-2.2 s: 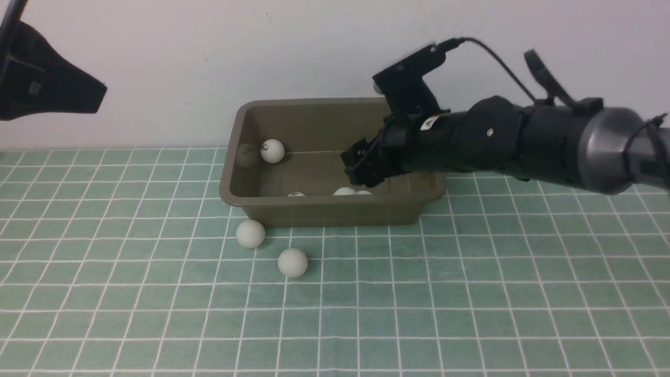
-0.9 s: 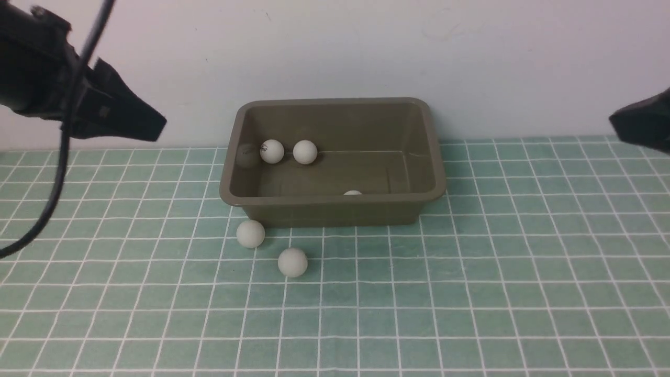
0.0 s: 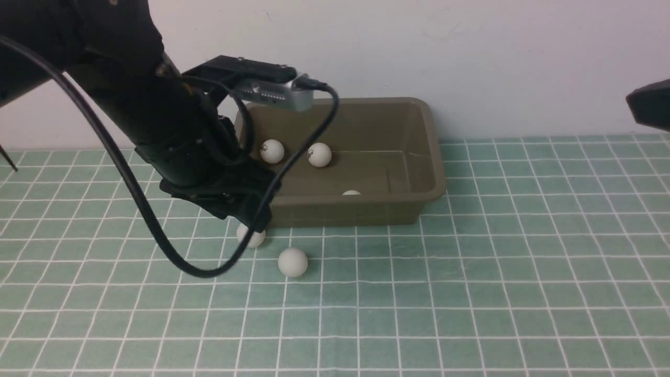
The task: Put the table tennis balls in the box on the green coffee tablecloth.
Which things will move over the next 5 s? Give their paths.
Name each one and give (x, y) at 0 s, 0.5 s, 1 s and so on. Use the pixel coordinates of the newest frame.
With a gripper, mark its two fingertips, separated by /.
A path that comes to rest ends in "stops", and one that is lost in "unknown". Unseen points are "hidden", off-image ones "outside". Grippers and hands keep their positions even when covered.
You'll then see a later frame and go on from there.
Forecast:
white table tennis ball: (292, 262) (292, 262) (292, 262) hidden hidden hidden hidden (290, 119) (292, 185) hidden hidden
robot's left gripper: (230, 212)/(258, 223) (241, 317)/(273, 336) (285, 247)/(313, 263) (284, 244)/(308, 262) (292, 251)/(314, 273) (291, 253)/(308, 273) (365, 176)/(380, 203) (294, 110)/(314, 127) (263, 64)/(298, 85) (368, 10)/(398, 38) (301, 151)/(322, 162)
robot's right gripper: (643, 105)/outside (640, 105)/outside (627, 103)/outside (620, 96)/outside (620, 95)/outside (615, 96)/outside (614, 89)/outside (609, 95)/(667, 57) (609, 94)/(666, 57) (608, 90)/(666, 53) (611, 108)/(668, 71)

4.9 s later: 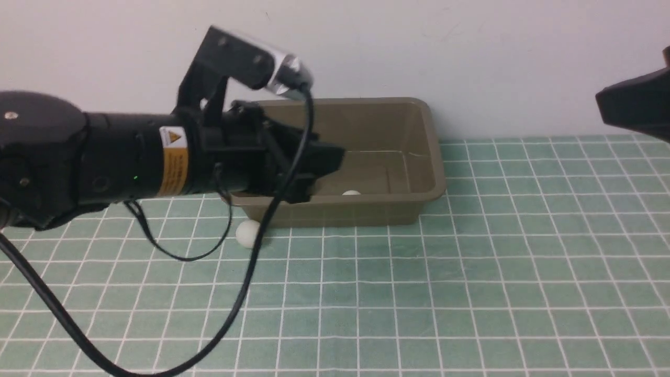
robot's left gripper: (358, 131)/(379, 145) (205, 196)/(225, 201) (250, 226)/(264, 231) (167, 180)/(189, 182) (166, 178)/(188, 184) (194, 226)/(223, 236) (209, 254)/(237, 265) (219, 240)/(245, 253) (223, 221)/(249, 234) (238, 226)/(263, 238) (239, 231)/(264, 244)
robot's right gripper: (610, 104)/(667, 67) (611, 108)/(668, 71) (609, 98)/(667, 61) (609, 98)/(667, 61) (609, 98)/(667, 61) (609, 97)/(666, 60) (609, 97)/(666, 60) (610, 90)/(664, 56) (609, 84)/(664, 50) (609, 80)/(664, 46) (608, 77)/(664, 43)

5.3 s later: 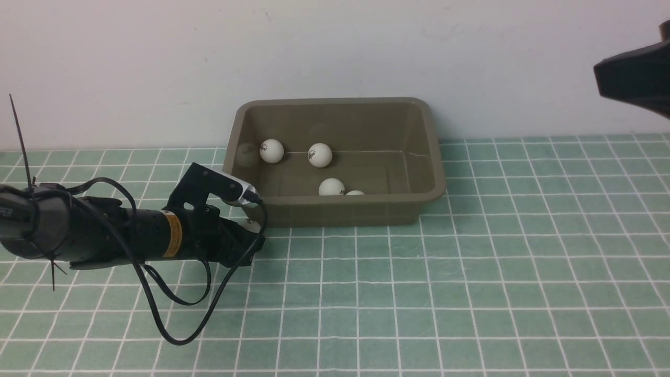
white table tennis ball: (332, 190) (332, 190) (332, 190) (332, 190) (332, 190) (343, 181) (357, 173) (374, 176) (391, 180) (397, 179) (394, 173)
white table tennis ball: (250, 234) (252, 225) (260, 201) (257, 148) (265, 137) (327, 146) (386, 154) (390, 152) (395, 149) stops
white table tennis ball: (355, 202) (355, 202) (355, 202) (355, 202) (355, 202) hidden hidden hidden (312, 203) (302, 203) (295, 203)
robot's left gripper: (241, 234)/(259, 244) (241, 235)/(257, 247) (258, 193)/(276, 203) (249, 133)/(268, 147) (264, 139)/(280, 151) (256, 95)/(278, 107) (283, 63)/(302, 73) stops
robot's right gripper: (608, 77)/(664, 43) (609, 73)/(665, 38) (609, 72)/(664, 37) (609, 72)/(664, 37) (609, 72)/(664, 37) (610, 57)/(668, 20) outside (663, 241)/outside (645, 256)/outside (641, 261)/outside outside

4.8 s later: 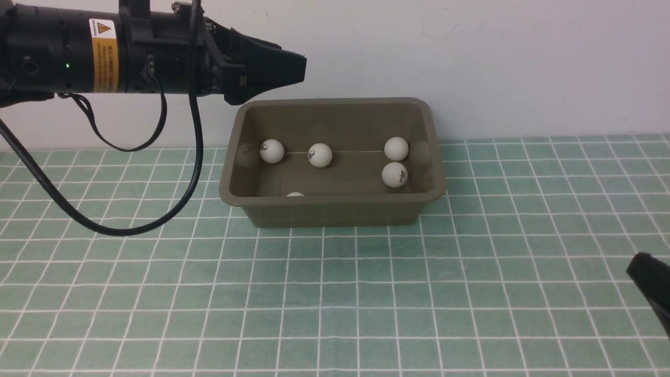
robot's left gripper: (283, 63)/(303, 73) (282, 62)/(302, 71) (280, 60)/(300, 69) (280, 60)/(300, 69) (280, 60)/(300, 69) (286, 66)/(305, 76) (279, 59)/(299, 69) (275, 53)/(297, 63) outside outside outside
robot's right gripper: (647, 259)/outside outside outside outside outside outside stops

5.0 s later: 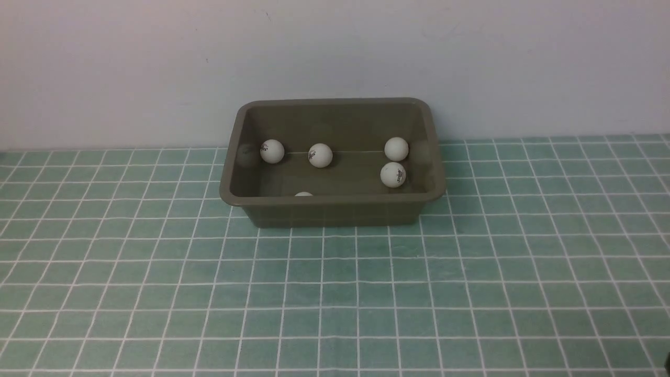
robot's left gripper: outside outside/(22, 180) (24, 180)/(68, 184) outside/(46, 281) outside outside outside outside outside stops

